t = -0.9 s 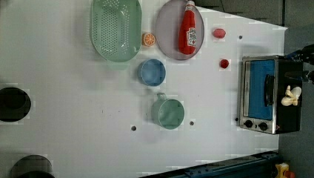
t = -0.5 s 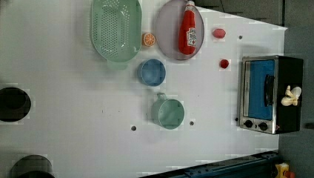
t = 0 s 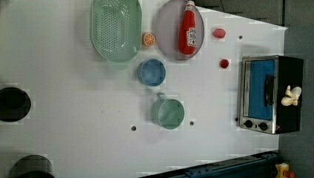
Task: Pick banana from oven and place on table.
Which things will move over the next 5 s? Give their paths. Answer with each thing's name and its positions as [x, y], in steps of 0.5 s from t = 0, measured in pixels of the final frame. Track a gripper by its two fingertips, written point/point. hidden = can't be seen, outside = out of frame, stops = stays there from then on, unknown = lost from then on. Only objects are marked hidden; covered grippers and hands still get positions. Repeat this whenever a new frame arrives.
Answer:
peeled toy banana: [291, 96] [291, 96] [291, 96] [289, 95] [288, 95] hidden hidden hidden hidden hidden [221, 100]
robot gripper: outside outside [297, 93]/[303, 110] [294, 92]/[299, 105] [291, 90]/[296, 99] outside outside outside outside outside [218, 94]/[226, 106]

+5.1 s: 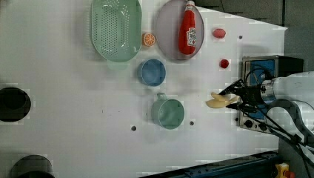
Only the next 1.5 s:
peeled toy banana: [221, 100] [211, 106] [208, 107] [208, 107]
robot gripper: [218, 94]/[226, 106] [236, 85]/[248, 103] outside outside

